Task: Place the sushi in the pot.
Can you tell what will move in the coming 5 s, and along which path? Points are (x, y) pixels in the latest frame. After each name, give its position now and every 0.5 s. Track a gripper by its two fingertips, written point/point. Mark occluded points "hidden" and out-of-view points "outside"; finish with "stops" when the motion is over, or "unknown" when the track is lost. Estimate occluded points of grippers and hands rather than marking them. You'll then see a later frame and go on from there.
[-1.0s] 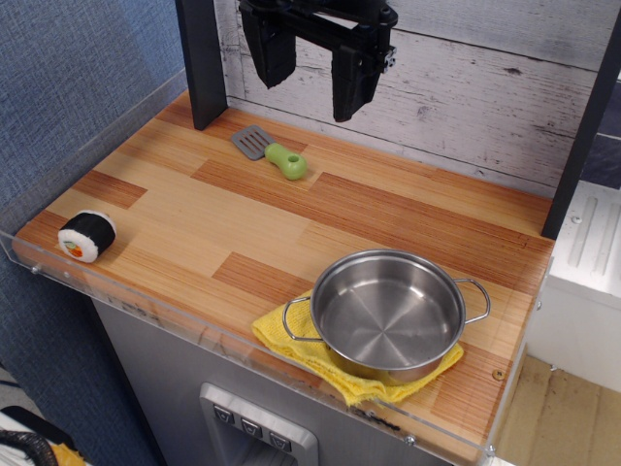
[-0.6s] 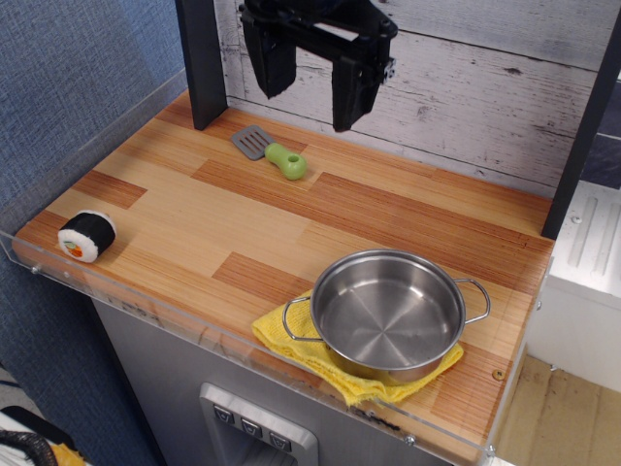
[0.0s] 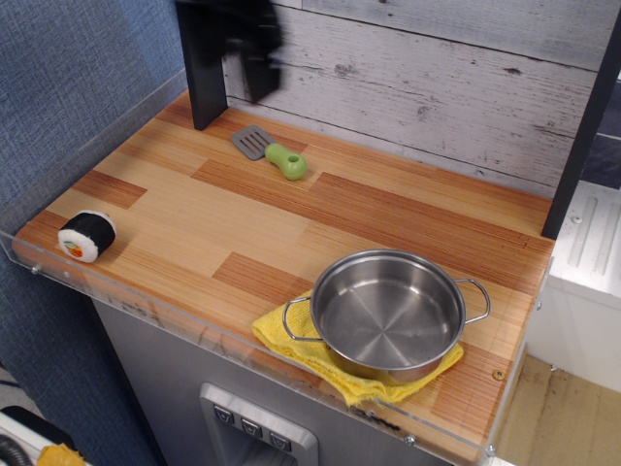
sushi roll: (87, 236) (87, 236) (87, 236) (87, 236) (87, 236) (87, 236) (87, 236) (87, 235) (88, 233) (127, 156) (295, 95)
black robot gripper: (204, 64)/(259, 99) (84, 92)/(133, 127) (0, 153)/(49, 192) (22, 180)/(70, 213) (49, 193)/(98, 224) (59, 201)/(105, 235) (52, 224)/(101, 258) (54, 253)/(102, 274) (66, 256)/(100, 270) (106, 179)/(148, 194) (271, 116)/(312, 132)

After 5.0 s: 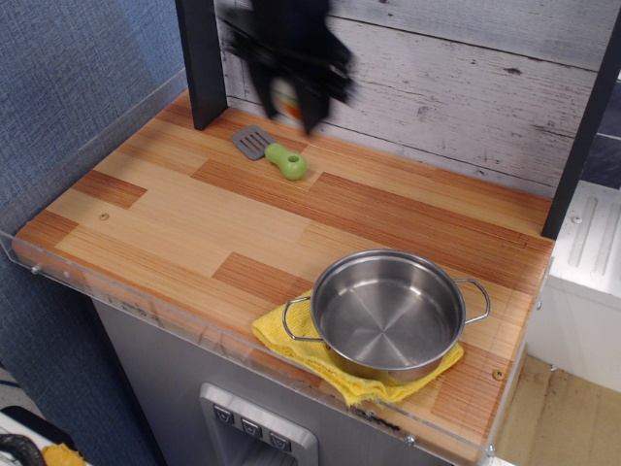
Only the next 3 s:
sushi roll: (295, 95) (381, 192) (368, 237) (331, 268) (349, 284) (350, 295) (352, 325)
black robot gripper: (271, 116)/(312, 132) (348, 208)/(386, 245) (335, 253)/(373, 290) (300, 287)/(338, 319) (317, 303)/(359, 338) (310, 287)/(364, 332) (310, 257)/(372, 310)

